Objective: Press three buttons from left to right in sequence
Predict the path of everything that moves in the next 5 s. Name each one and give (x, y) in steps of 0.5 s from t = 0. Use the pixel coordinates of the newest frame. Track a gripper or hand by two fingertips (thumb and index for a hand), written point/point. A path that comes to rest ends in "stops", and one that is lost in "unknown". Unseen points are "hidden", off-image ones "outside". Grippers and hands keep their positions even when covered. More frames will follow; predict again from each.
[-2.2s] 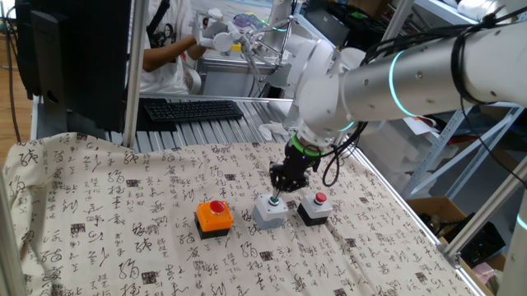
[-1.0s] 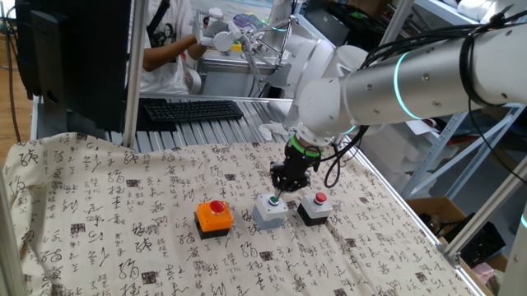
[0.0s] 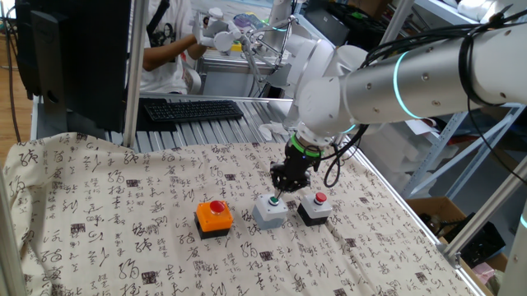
gloved hand on the left: (207, 21)/(214, 23) (209, 21)/(216, 23) (218, 21)/(226, 23) (224, 21)/(232, 24) (227, 22)/(234, 25) (223, 21)/(231, 24) (219, 20)/(226, 22) (214, 19)/(221, 21) (207, 18)/(214, 21) (202, 19)/(209, 21) (199, 20)/(207, 22)
gloved hand on the right: (228, 24)/(240, 33) (230, 24)/(242, 33) (241, 23)/(253, 33) (247, 24)/(258, 35) (248, 25)/(260, 35) (245, 24)/(257, 34) (241, 23)/(252, 33) (236, 22)/(248, 31) (229, 21)/(240, 30) (224, 22)/(236, 32) (221, 23)/(233, 33)
gripper: (276, 197)/(276, 197) (276, 197)/(276, 197) (276, 197)/(276, 197) (276, 197)/(276, 197) (276, 197)/(276, 197) (276, 197)/(276, 197) (269, 195)/(269, 195) (259, 195)/(259, 195) (250, 197)/(250, 197) (241, 200)/(241, 200) (238, 202)/(238, 202)

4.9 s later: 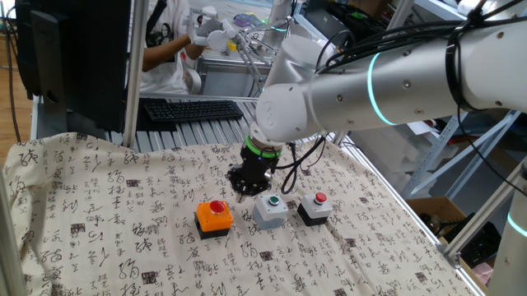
gloved hand on the left: (199, 20)/(207, 22) (199, 20)/(207, 22) (199, 20)/(207, 22) (211, 20)/(218, 22) (220, 21)/(228, 24) (222, 21)/(230, 24) (221, 21)/(228, 24) (217, 21)/(225, 24) (214, 21)/(221, 24) (211, 22)/(219, 24) (209, 22)/(217, 25)
gloved hand on the right: (221, 23)/(233, 33) (221, 23)/(233, 33) (221, 23)/(233, 33) (233, 22)/(245, 32) (243, 24)/(255, 33) (245, 24)/(257, 34) (243, 24)/(255, 34) (240, 24)/(251, 34) (236, 24)/(247, 34) (233, 24)/(245, 34) (231, 25)/(242, 35)
gripper: (238, 202)/(238, 202) (238, 202)/(238, 202) (237, 202)/(237, 202) (238, 202)/(238, 202) (238, 202)/(238, 202) (237, 202)/(237, 202) (237, 202)/(237, 202) (231, 202)/(231, 202) (224, 203)/(224, 203) (220, 204)/(220, 204) (217, 205)/(217, 205)

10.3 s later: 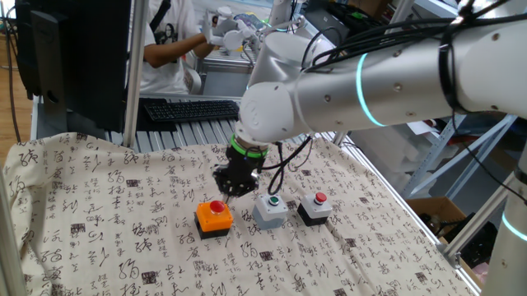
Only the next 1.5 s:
gloved hand on the left: (215, 20)/(222, 22) (223, 17)/(230, 20) (224, 34)/(231, 38) (221, 70)/(228, 78)
gloved hand on the right: (237, 23)/(249, 33) (246, 20)/(257, 30) (249, 18)/(260, 27) (249, 18)/(261, 27)
gripper: (227, 202)/(227, 202) (240, 199)/(240, 199) (243, 193)/(243, 193) (245, 194)/(245, 194)

